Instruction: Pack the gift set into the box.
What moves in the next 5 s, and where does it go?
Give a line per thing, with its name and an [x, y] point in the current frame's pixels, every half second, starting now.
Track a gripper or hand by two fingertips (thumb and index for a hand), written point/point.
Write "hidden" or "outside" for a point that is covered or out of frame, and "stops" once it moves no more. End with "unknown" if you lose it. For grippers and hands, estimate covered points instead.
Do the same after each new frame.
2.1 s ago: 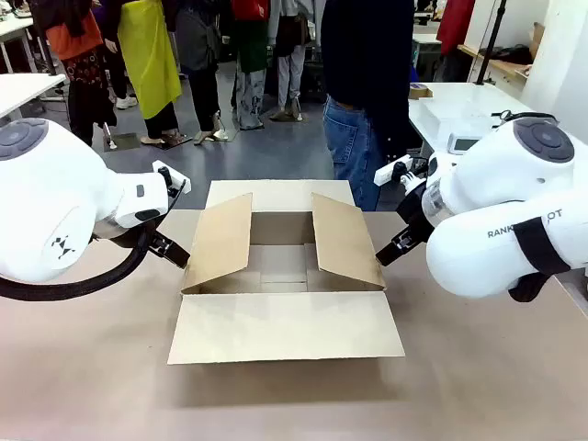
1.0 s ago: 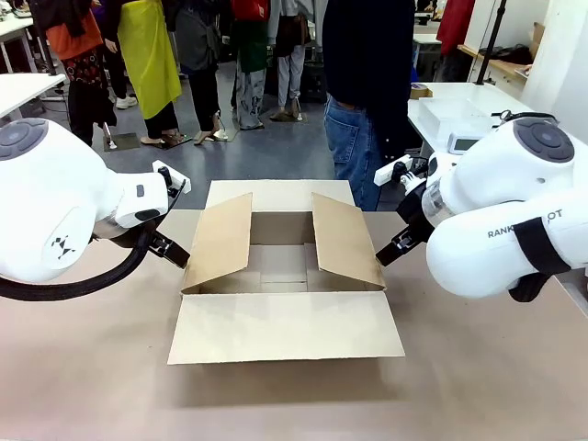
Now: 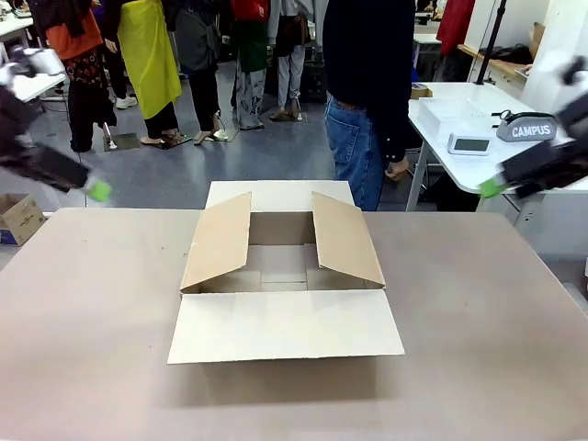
hand on the left: [386, 174]/[393, 178] [386, 174]/[394, 178] [386, 174]/[393, 179] [385, 176]/[391, 181] [382, 179]/[389, 183] outside outside outside [369, 178]/[377, 185] outside outside
hand on the right: outside outside outside [442, 92]/[452, 90] [480, 104]/[490, 104] outside outside [478, 88]/[489, 90] outside outside outside
robot's left gripper: [109, 190]/[74, 179] outside outside outside outside/[1, 244] [124, 238]/[104, 259] [143, 228]/[118, 249] [264, 247]/[215, 258] [274, 247]/[222, 259] [279, 222]/[228, 226] [276, 224]/[231, 219]
robot's right gripper: [504, 194]/[470, 194] outside outside outside [504, 198]/[469, 175] [422, 212]/[380, 208] [422, 207]/[380, 202] stops

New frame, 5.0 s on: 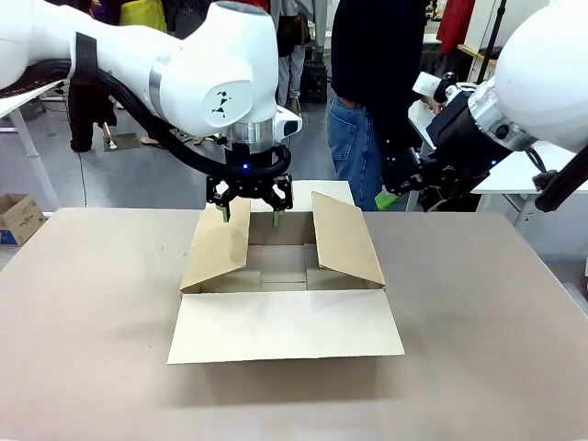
hand on the right: outside outside outside [492, 71]/[505, 62] [470, 83]/[482, 84] outside outside outside outside outside outside
robot's left gripper: [276, 224]/[231, 219] [256, 237]/[210, 230] [243, 227]/[196, 220] [220, 211]/[171, 205] [180, 207]/[129, 212] [160, 229]/[113, 245] [156, 241]/[112, 260] stops
robot's right gripper: [423, 208]/[381, 204] [423, 208]/[381, 204] [423, 208]/[381, 204] [423, 208]/[381, 204] [423, 209]/[381, 204] [423, 209]/[381, 204] [423, 209]/[380, 204] [374, 205]/[326, 210] [364, 206]/[313, 217] [361, 239]/[315, 240] [339, 235]/[296, 230]

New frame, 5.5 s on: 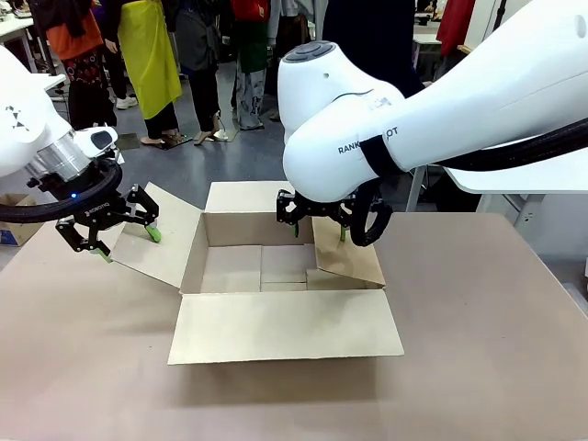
white plastic basket: hidden hidden hidden [420, 113] [396, 116] [374, 117] [355, 117] [325, 136] [281, 186] [279, 249] [281, 262]
white digital clock: hidden hidden hidden hidden hidden hidden hidden hidden [259, 169] [261, 230] [262, 245]
grey zippered pencil case: hidden hidden hidden hidden hidden [377, 111] [354, 111] [323, 131] [280, 184] [278, 259] [280, 276]
hand on the left: outside outside outside [378, 83]/[376, 98] [347, 94]/[347, 112] [322, 98]/[320, 118] [303, 93]/[297, 108] [272, 107]/[261, 119] [221, 150]/[205, 161] [226, 224]/[201, 242] [267, 181]/[260, 195]
hand on the right: outside outside outside outside outside [414, 99]/[424, 106] [404, 102]/[412, 111] [384, 121]/[393, 133] [350, 164]/[364, 179] [336, 221]/[358, 244] [330, 182]/[330, 199]
robot's right gripper: [342, 237]/[299, 233] [363, 222]/[318, 224] [387, 207]/[339, 210] [428, 211]/[380, 212] [447, 227]/[406, 223] [438, 224]/[395, 220] stops

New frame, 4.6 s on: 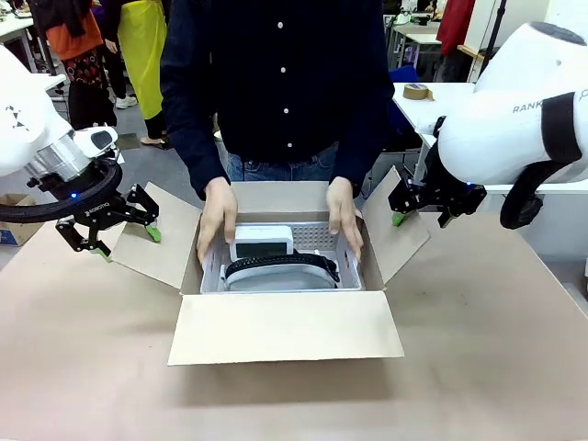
hand on the left: [230, 241]/[203, 260] [276, 166]/[274, 179] outside outside outside [196, 199]/[180, 207] [212, 213]/[214, 236] [206, 250]/[205, 263] [212, 264]/[208, 293] [232, 244]/[201, 265] [246, 212]/[203, 209]
hand on the right: [334, 232]/[358, 258] [328, 170]/[323, 184] [335, 169]/[329, 181] [346, 184]/[345, 196] [356, 199]/[361, 210] [363, 190]/[357, 196] [349, 216]/[357, 225] [346, 213]/[370, 227] [338, 217]/[347, 215] [320, 233]/[314, 232] [327, 262]/[347, 279]
robot's left gripper: [156, 239]/[112, 258] [156, 239]/[112, 258] [156, 238]/[112, 257] [15, 193]/[16, 237] [13, 198]/[27, 243] [5, 195]/[17, 240] stops
robot's right gripper: [440, 225]/[397, 221] [440, 225]/[397, 221] [431, 219]/[390, 214] [525, 190]/[527, 149] [523, 210]/[531, 165] [532, 202]/[541, 156] stops

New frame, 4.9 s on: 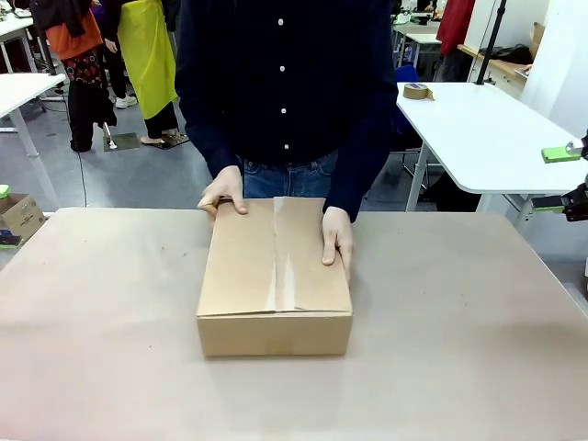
hand on the left: [245, 212]/[200, 207] [247, 212]/[216, 220] [246, 213]/[216, 223] [247, 213]/[216, 223] [247, 213]/[216, 223] [247, 213]/[216, 223] [247, 214]/[216, 223] [247, 214]/[216, 223] [247, 214]/[216, 223] [251, 212]/[222, 220] [272, 199]/[255, 207]
hand on the right: [327, 263]/[348, 278] [327, 257]/[345, 280] [322, 237]/[345, 259] [319, 211]/[339, 230] [318, 211]/[338, 230] [318, 211]/[338, 230] [318, 211]/[338, 230] [318, 211]/[339, 230] [319, 211]/[339, 230] [319, 208]/[335, 226] [319, 192]/[317, 207]
robot's left gripper: [6, 196]/[18, 241] [6, 196]/[18, 241] [38, 197]/[52, 233] [180, 247]/[185, 245] [177, 223]/[187, 216] [189, 239]/[210, 212] [218, 243]/[228, 203] [233, 271]/[240, 238] [242, 271]/[248, 238] stops
robot's right gripper: [531, 204]/[540, 158] [532, 204]/[541, 158] [481, 197]/[480, 163] [328, 224]/[320, 226] [296, 215]/[300, 232] [296, 201]/[308, 228] [305, 223]/[315, 246] [301, 235]/[309, 260] [296, 236]/[305, 263] [297, 233]/[305, 260] [302, 234]/[310, 261]

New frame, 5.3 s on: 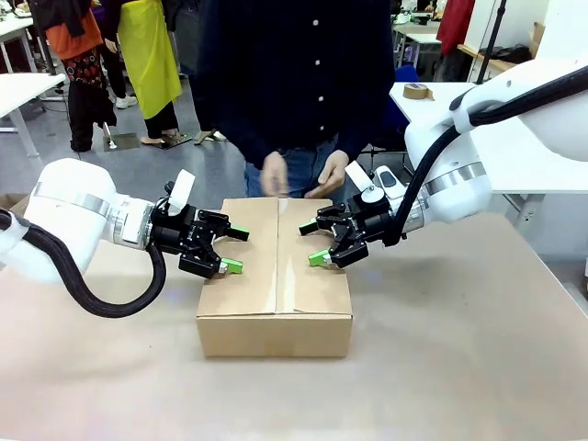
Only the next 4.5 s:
roll of brown packing tape: [416, 91] [416, 91] [416, 91] [422, 96] [340, 107] [302, 127] [298, 140] [293, 152] [287, 165] [285, 167]
hand on the left: [284, 192]/[275, 198] [343, 192]/[334, 198] [362, 167]/[356, 175] [376, 147]/[368, 152] [331, 104]/[338, 121] [278, 130]/[284, 141] [273, 181]/[270, 191] [268, 232]/[255, 241] [279, 333]/[269, 337] [278, 341]/[271, 347]
hand on the right: [320, 182]/[306, 196] [381, 137]/[389, 137] [407, 91]/[424, 87] [415, 85]/[428, 96] [357, 117]/[345, 131] [298, 103]/[306, 116] [297, 119]/[304, 136] [296, 134]/[302, 156] [280, 156]/[295, 173] [281, 160]/[295, 176]

